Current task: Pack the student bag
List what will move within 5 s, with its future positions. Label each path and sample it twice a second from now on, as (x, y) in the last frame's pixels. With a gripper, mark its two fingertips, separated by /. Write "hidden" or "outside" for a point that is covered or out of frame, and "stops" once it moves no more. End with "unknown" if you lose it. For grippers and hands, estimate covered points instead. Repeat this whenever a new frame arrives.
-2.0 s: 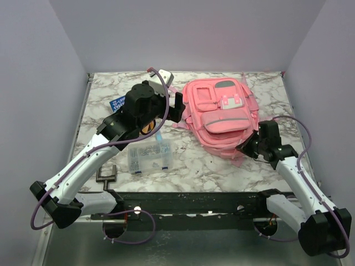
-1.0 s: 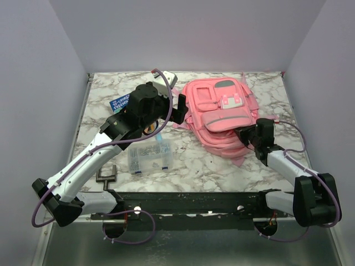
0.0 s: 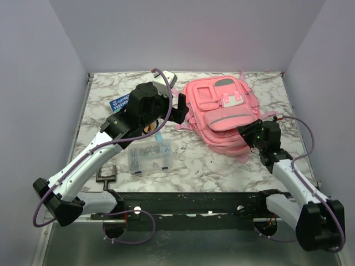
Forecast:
small whitish eraser: hidden hidden hidden hidden hidden (163, 116) (162, 116) (166, 118) (179, 123) (208, 124) (226, 129)
robot's left gripper: (169, 100)/(188, 109) (159, 98)/(180, 105) (145, 94)/(168, 100) (141, 91)/(164, 96) (140, 90)/(163, 95) (141, 90)/(163, 94) (141, 90)/(163, 94) (142, 91)/(164, 94) (144, 91)/(165, 95) (146, 92)/(167, 96) (149, 94)/(170, 98)
robot's right gripper: (238, 128)/(242, 133) (220, 127)/(231, 130) (183, 116)/(192, 111) (165, 112)/(170, 99) (165, 120)/(166, 106) (162, 120)/(161, 108) (160, 120)/(160, 113) (166, 123)/(166, 118) (180, 126)/(182, 121) (210, 128)/(215, 126) (228, 143)/(232, 145)

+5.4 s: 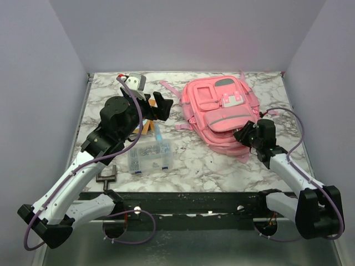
light blue highlighter: (158, 133) (158, 133) (158, 133) (158, 133) (158, 133) (158, 133) (158, 133) (160, 133) (167, 134) (181, 130) (222, 123)
robot's left gripper: (151, 95)/(172, 100) (151, 96)/(172, 101) (151, 96)/(172, 101) (151, 96)/(172, 101) (151, 96)/(172, 101) (147, 95)/(168, 99) (135, 91)/(158, 95) (132, 89)/(154, 91) (133, 89)/(154, 90) (136, 90)/(157, 91) (141, 91)/(161, 92)
robot's right gripper: (236, 134)/(241, 136) (237, 124)/(241, 128) (237, 123)/(244, 130) (235, 128)/(236, 129) (235, 125)/(240, 131) (225, 130)/(234, 133) (168, 124)/(179, 124) (154, 129)/(165, 127) (160, 130)/(162, 129) (177, 124)/(178, 123) (227, 119)/(228, 119)

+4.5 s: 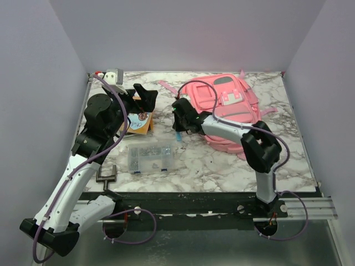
pink backpack: (221, 112) (221, 112) (221, 112) (221, 112) (220, 112) (220, 111) (219, 108) stops
light blue highlighter: (178, 131) (220, 122) (243, 138) (239, 136) (235, 134) (231, 132) (231, 126) (231, 121) (231, 120) (229, 118) (228, 119)
robot's left gripper: (136, 90)/(156, 91) (140, 91)/(160, 92) (144, 92)/(164, 94) (145, 93)/(165, 95) (146, 94)/(166, 96) (149, 95)/(169, 97) (149, 95)/(168, 97) (148, 95)/(168, 97) (149, 95)/(168, 97) (151, 95)/(171, 97) (153, 97)/(172, 99)
robot's right gripper: (176, 127)/(176, 127) (221, 117)/(222, 118) (244, 135)/(244, 136) (239, 125)/(243, 132) (244, 128)/(247, 131) (226, 137)/(228, 138) (230, 124)/(232, 126) (232, 119)/(235, 123) (247, 119)/(253, 124) (241, 125)/(249, 133) (242, 130)/(242, 130)

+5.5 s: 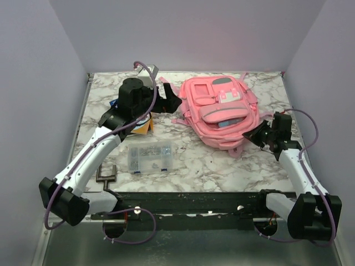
pink backpack: (220, 112) (219, 113) (219, 115) (219, 115) (218, 118) (216, 122) (213, 124) (212, 124) stops
light blue highlighter: (229, 122) (228, 124) (227, 125) (227, 125) (226, 130) (228, 140) hidden hidden hidden hidden hidden
robot's left gripper: (164, 99)/(182, 101) (186, 122)/(197, 128) (193, 118)/(200, 127) (198, 122)/(200, 126) (201, 130)/(201, 130) (209, 143)/(209, 143) (205, 146)/(210, 145) (198, 144)/(205, 140) (197, 143)/(202, 137) (200, 141)/(204, 136) (200, 140)/(202, 137)
robot's right gripper: (244, 135)/(244, 135) (244, 137)/(244, 137) (244, 137)/(244, 137) (243, 137)/(243, 137) (242, 140)/(242, 140) (245, 147)/(245, 147) (244, 143)/(247, 146) (211, 142)/(220, 143) (204, 150)/(212, 150) (203, 148)/(208, 148) (203, 148)/(208, 148)

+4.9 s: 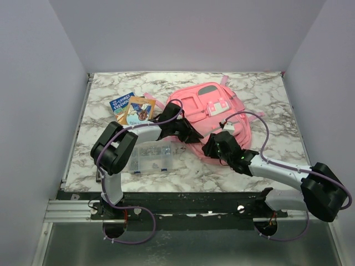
pink backpack: (211, 122) (210, 121) (210, 120) (209, 118) (208, 117) (208, 116) (209, 118) (208, 118) (208, 119) (208, 119) (206, 116)
robot's left gripper: (200, 140)/(202, 137) (200, 140)/(202, 138) (200, 140)/(202, 138) (199, 138)/(201, 136) (199, 136)/(201, 134) (200, 135)/(201, 133) (198, 134)/(199, 133) (194, 130)/(196, 129) (193, 148)/(200, 140) (205, 141)/(206, 140) (186, 130)/(186, 130)
robot's right gripper: (203, 147)/(208, 148) (203, 148)/(207, 148) (202, 149)/(206, 149) (198, 146)/(204, 145) (200, 141)/(204, 141) (204, 143)/(204, 143) (215, 146)/(215, 146) (223, 139)/(223, 139) (225, 140)/(225, 140) (226, 140)/(226, 140) (230, 136)/(230, 136)

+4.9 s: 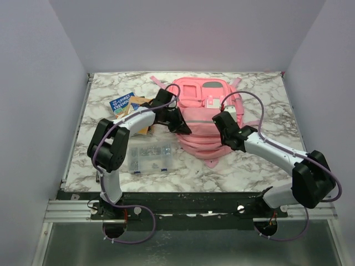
pink backpack: (206, 117) (204, 113) (202, 113) (201, 115) (203, 116) (205, 114) (206, 112) (205, 108) (206, 103) stops
robot's left gripper: (190, 132)/(190, 132) (184, 131)/(184, 131) (183, 130)/(183, 129) (184, 130)/(184, 130) (193, 121)/(194, 121) (198, 119)/(198, 119) (197, 120)/(198, 120) (182, 106)/(195, 105) (167, 130)/(179, 129) (178, 114)/(185, 114) (183, 115)/(186, 116)
robot's right gripper: (229, 137)/(229, 137) (232, 128)/(232, 128) (230, 116)/(239, 115) (238, 126)/(250, 133) (208, 138)/(220, 137) (198, 146)/(213, 137) (208, 138)/(208, 138) (222, 134)/(222, 134) (227, 123)/(227, 123) stops

